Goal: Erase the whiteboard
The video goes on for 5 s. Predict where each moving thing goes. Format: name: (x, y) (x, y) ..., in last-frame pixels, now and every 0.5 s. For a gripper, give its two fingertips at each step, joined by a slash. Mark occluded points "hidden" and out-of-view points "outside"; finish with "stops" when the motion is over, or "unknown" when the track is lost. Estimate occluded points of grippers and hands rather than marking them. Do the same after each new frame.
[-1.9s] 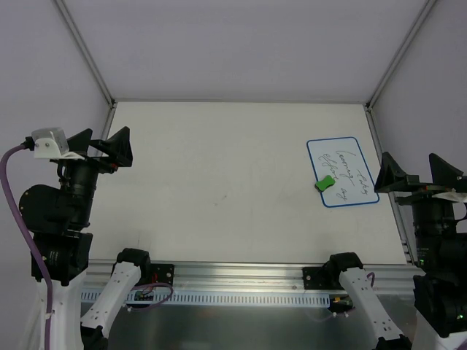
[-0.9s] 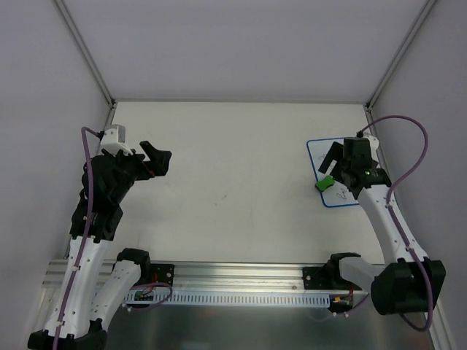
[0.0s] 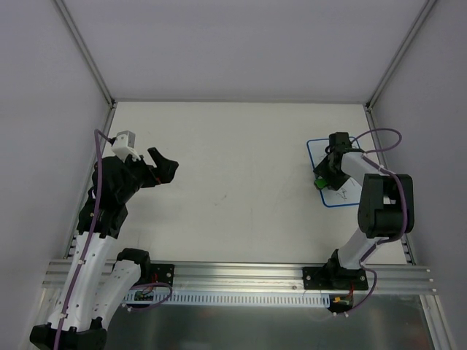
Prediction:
green eraser: (324, 182) (289, 172) (216, 188) (212, 190) (212, 190) (212, 190) (212, 190) (209, 190) stops
blue-framed whiteboard: (341, 171) (341, 171) (341, 171) (341, 171) (341, 171) (337, 170) (303, 180) (259, 193) (242, 198) stops
robot's left gripper: (153, 165)/(177, 162) (155, 166)/(178, 163) (157, 172)/(179, 168) (160, 178)/(182, 172) (161, 180)/(182, 173) (160, 183)/(182, 176) (161, 184)/(182, 177) (161, 186)/(182, 178) (163, 189)/(184, 181) (170, 191)/(192, 184) (173, 189)/(196, 183)
robot's right gripper: (319, 177)/(330, 187) (285, 170)/(292, 173) (213, 188)/(220, 186) (219, 179)/(240, 174) (304, 165)/(319, 170) (308, 171)/(317, 175) (279, 177)/(282, 178) (215, 199)/(219, 199) (271, 164)/(280, 166) (274, 176)/(281, 177) (269, 173)/(274, 174)

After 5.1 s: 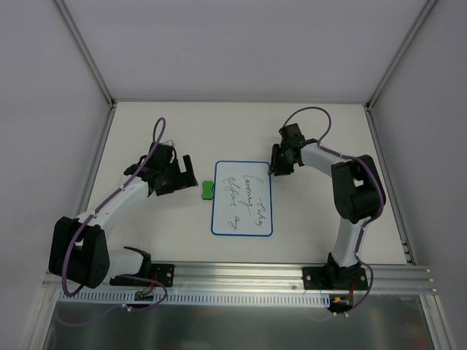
green eraser: (207, 190) (207, 190) (207, 191) (207, 191) (205, 191) (210, 183) (220, 176) (232, 182) (237, 192) (221, 184) (235, 211)
robot's left gripper: (174, 190)/(197, 183) (178, 190)/(202, 185) (189, 188)/(213, 184) (196, 191)/(212, 190) (201, 190)/(209, 189) (211, 174)/(215, 175) (218, 172)/(222, 173) (236, 183)/(239, 185) (234, 190)/(237, 192) (218, 177)/(222, 179) (240, 215)/(243, 218)

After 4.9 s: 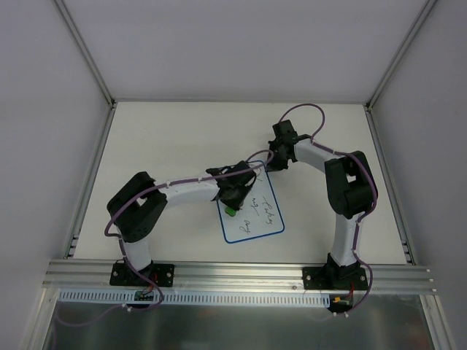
green eraser: (233, 208) (243, 224) (235, 208) (246, 224) (249, 234) (234, 186) (236, 177) (240, 176) (247, 187) (254, 197) (259, 218)
robot's left gripper: (234, 206)/(237, 208) (242, 220)/(245, 222) (233, 203)/(237, 205) (249, 225)/(252, 228) (251, 231)/(253, 235) (235, 183)/(239, 185) (235, 168)/(239, 170) (239, 172)/(242, 174) (249, 189)/(252, 191) (254, 196)/(257, 198) (260, 218)/(263, 221)

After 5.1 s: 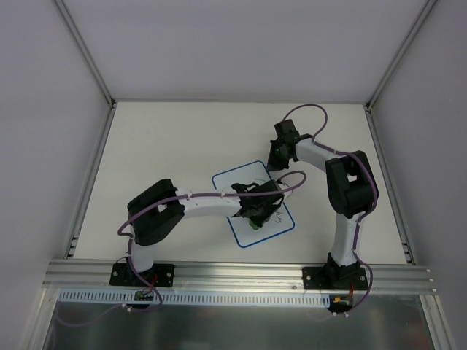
green eraser: (259, 221) (237, 209) (245, 198) (247, 195) (247, 195) (247, 195) (248, 194) (253, 192) (255, 186) (244, 178) (258, 176)
robot's left gripper: (259, 219)/(262, 222) (237, 203)/(240, 205) (239, 190)/(254, 199) (206, 171)/(230, 176) (180, 200)/(204, 200) (184, 200)/(207, 199) (198, 194)/(215, 192) (209, 189)/(217, 187) (216, 186)/(217, 186) stops
robot's right gripper: (268, 169)/(268, 169) (268, 168)/(277, 170) (279, 161)/(299, 164) (257, 178)/(277, 179) (234, 191)/(253, 193) (239, 192)/(254, 195) (246, 193)/(252, 194) (250, 192)/(255, 192) (255, 186)/(260, 186) (242, 177)/(247, 177) (255, 175)/(260, 176)

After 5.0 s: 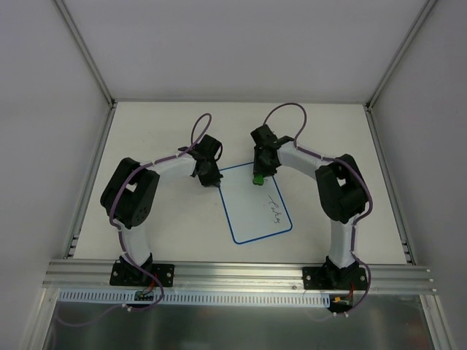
green eraser: (259, 176) (274, 179) (257, 193) (277, 202) (244, 205) (282, 221) (248, 214) (255, 215) (284, 206) (304, 192) (309, 186)
robot's right gripper: (258, 175)/(263, 176) (270, 179)/(276, 179) (255, 192)/(260, 192) (274, 201)/(279, 201) (241, 204)/(247, 204) (283, 220)/(288, 221) (249, 212)/(255, 212) (245, 212)/(251, 212) (285, 217)/(291, 218) (309, 181)/(315, 183) (303, 183)/(314, 187)

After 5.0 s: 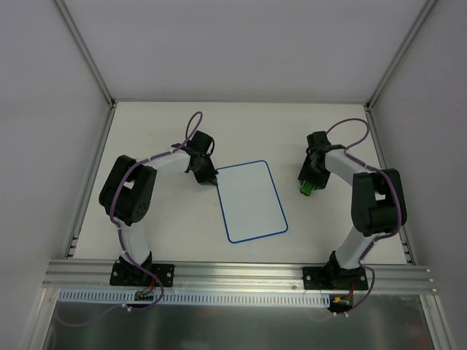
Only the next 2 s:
robot's left gripper: (215, 183)/(216, 183) (201, 180)/(218, 174) (163, 127)/(192, 126) (73, 112)/(114, 108) (58, 119)/(101, 113)
robot's right gripper: (303, 183)/(314, 188) (311, 163)/(334, 173) (356, 117)/(390, 124) (390, 130)/(434, 136) (396, 130)/(442, 136)

